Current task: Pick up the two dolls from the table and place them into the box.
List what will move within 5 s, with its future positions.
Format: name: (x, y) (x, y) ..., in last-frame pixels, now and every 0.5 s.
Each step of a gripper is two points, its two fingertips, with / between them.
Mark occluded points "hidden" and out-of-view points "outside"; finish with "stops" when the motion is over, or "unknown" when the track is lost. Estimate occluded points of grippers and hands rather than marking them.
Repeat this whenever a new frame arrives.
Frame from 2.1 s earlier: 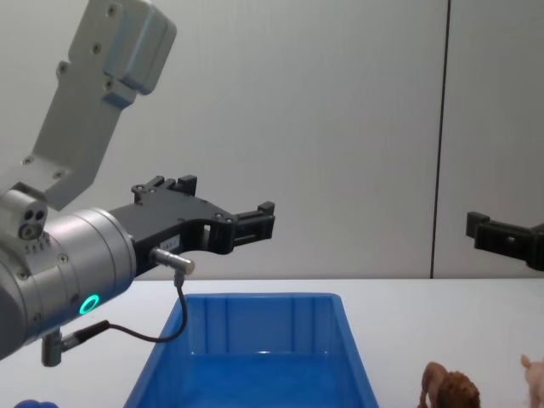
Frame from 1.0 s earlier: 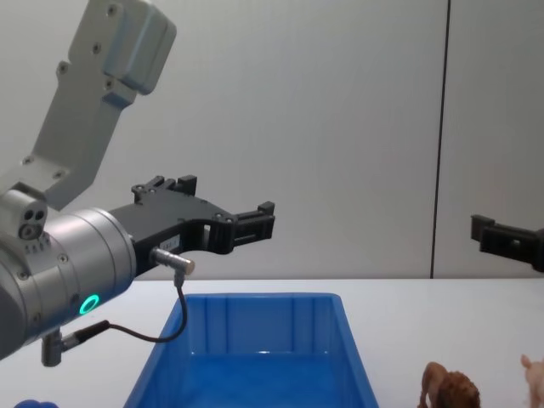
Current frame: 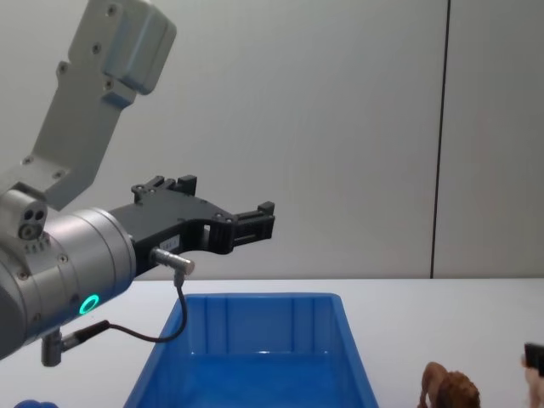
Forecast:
pink toy pig: (542, 387) (542, 387) (533, 368) (510, 323) (487, 277) (384, 258) (259, 380) (233, 384) stops
right gripper: (531, 354)/(542, 335) outside outside outside (474, 303)/(502, 289) (374, 285)/(403, 271) (279, 303)/(319, 286) (283, 304)/(338, 283) (320, 300)/(382, 278) (376, 302)/(445, 280) (402, 360)/(472, 338)

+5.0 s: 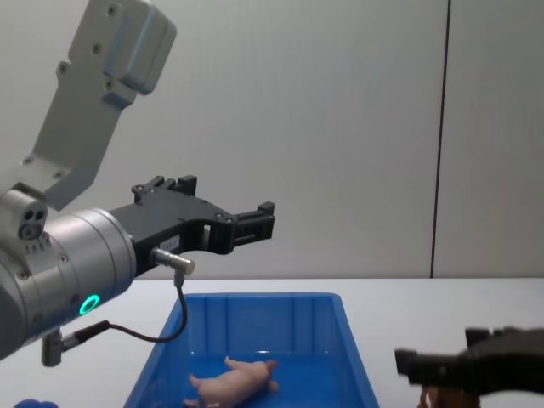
pink toy pig: (233, 384) (233, 384) (233, 384) (233, 384) (233, 384) (228, 383) (220, 380) stops
brown toy lion: (449, 394) (449, 394) (449, 390) (437, 362) (379, 297) (320, 310) (283, 389) stops
left gripper: (189, 183)/(268, 210) (189, 183)/(268, 210) (189, 183)/(268, 210) (189, 183)/(268, 210) (189, 183)/(268, 210) (189, 183)/(268, 210) (189, 183)/(268, 210) (189, 183)/(268, 210) (177, 186)/(257, 214) (115, 212)/(198, 240) (28, 275)/(112, 299)
right gripper: (402, 360)/(472, 338) (415, 406)/(482, 390) (431, 405)/(479, 397) (425, 382)/(462, 366) (367, 314)/(403, 299) (311, 280)/(354, 262) (290, 294)/(347, 268) (331, 305)/(393, 276) (378, 312)/(440, 285) (397, 315)/(461, 288) (403, 315)/(467, 289)

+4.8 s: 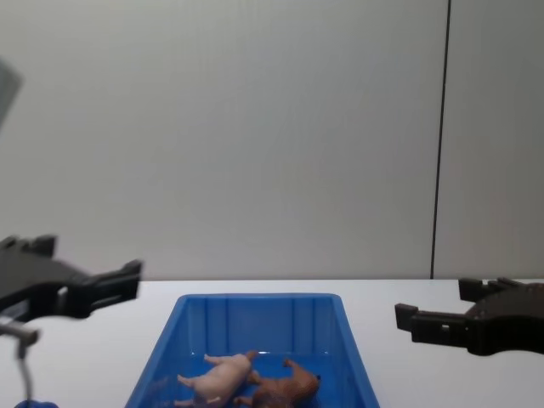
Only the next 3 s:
blue knobbly ball: (36, 406) (36, 406) (36, 406) (36, 406) (82, 368) (127, 327) (164, 295)
left gripper: (47, 244)/(134, 269) (0, 320)/(78, 343) (0, 380)/(75, 400) (5, 403)/(82, 406) (59, 363)/(121, 372) (112, 323)/(160, 335) (155, 292)/(191, 306)

